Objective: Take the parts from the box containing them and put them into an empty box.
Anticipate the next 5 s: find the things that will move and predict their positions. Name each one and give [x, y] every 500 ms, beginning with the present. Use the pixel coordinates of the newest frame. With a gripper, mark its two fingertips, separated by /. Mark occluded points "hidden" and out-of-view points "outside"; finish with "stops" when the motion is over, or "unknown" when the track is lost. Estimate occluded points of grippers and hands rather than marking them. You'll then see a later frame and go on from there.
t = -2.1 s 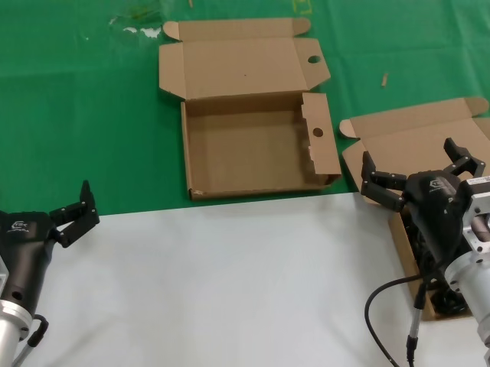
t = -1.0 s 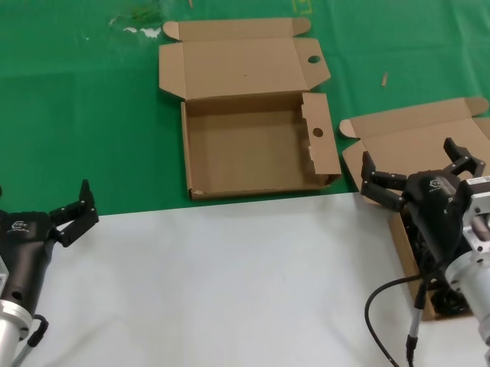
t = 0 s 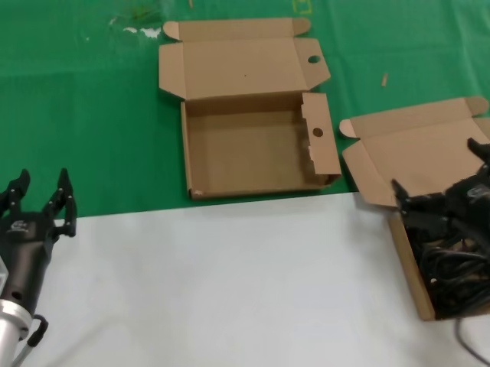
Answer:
bundled black power cable: [467, 263] [467, 263] [467, 263] [467, 263] [467, 263] [465, 255] [470, 239] [433, 174] [360, 96] [285, 99] [262, 108]
robot's left gripper: [22, 173]/[63, 173] [37, 171]/[50, 171] [41, 170]/[46, 170] stops
robot's right gripper: [394, 188]/[466, 148] [434, 269]/[468, 193] [478, 313]/[460, 227] [467, 309]/[438, 232] [460, 299]/[437, 238] [446, 279]/[434, 246] [453, 260]/[449, 247] [435, 193]/[431, 180] [326, 108]/[323, 96] [246, 98]/[242, 87] [225, 118]/[222, 107]

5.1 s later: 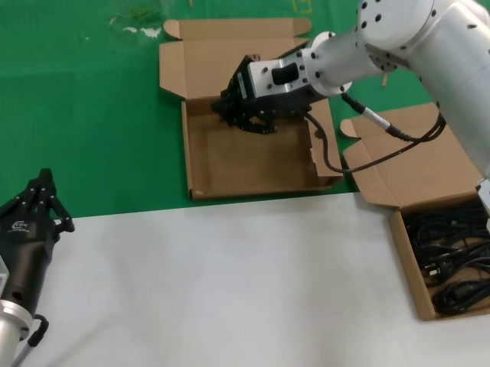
bundled black power cable: [260, 110] [249, 117] [242, 134] stops
robot's left gripper: [41, 170]/[46, 170] [41, 170]/[46, 170] [41, 170]/[46, 170] [41, 170]/[46, 170] [40, 171]/[48, 170] [31, 172]/[56, 171] [13, 176]/[71, 175] outside/[81, 180] outside/[83, 182] stops
robot's right gripper: [225, 120]/[222, 109] [223, 128]/[218, 106] [225, 124]/[218, 82] [215, 105]/[228, 25] [215, 110]/[239, 21] [222, 110]/[266, 31] [247, 113]/[306, 51] [286, 124]/[355, 80] [335, 144]/[411, 121] [362, 158]/[440, 144] [362, 158]/[440, 144]

